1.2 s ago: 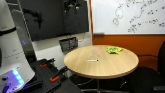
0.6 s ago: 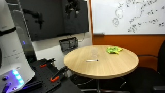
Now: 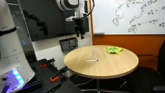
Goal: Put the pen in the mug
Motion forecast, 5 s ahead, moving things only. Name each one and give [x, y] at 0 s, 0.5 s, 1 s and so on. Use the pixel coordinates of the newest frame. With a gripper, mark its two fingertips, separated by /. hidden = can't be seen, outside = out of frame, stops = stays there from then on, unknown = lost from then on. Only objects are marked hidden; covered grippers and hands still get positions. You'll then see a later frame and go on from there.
white pen with black tip: [92, 61] [92, 61] [92, 61] [92, 61] [92, 61] [92, 61] [92, 61] [93, 61] [95, 59] [97, 55] [96, 51]
gripper: [83, 39]/[78, 37] [88, 49]/[86, 46] [90, 51]/[87, 48] [90, 52]/[87, 49] [92, 57]/[90, 53] [96, 60]/[94, 56] [96, 61]/[94, 59] [95, 61]/[95, 60] [97, 60]/[97, 59] [100, 54]/[100, 54] [99, 50]/[97, 50]

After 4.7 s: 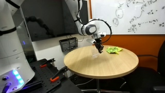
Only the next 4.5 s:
white pen with black tip: [97, 54] [95, 50] [94, 48] [93, 46] [93, 45] [96, 46] [96, 48] [96, 50] stops
gripper: [101, 53]/[100, 52] [97, 49]/[96, 48] [95, 47]/[94, 46] [94, 44]/[93, 44] [96, 43]/[94, 43] [99, 43]/[98, 43] [99, 44]/[98, 44] [101, 44]/[97, 43] [101, 44]/[96, 44] [96, 44]/[91, 43]

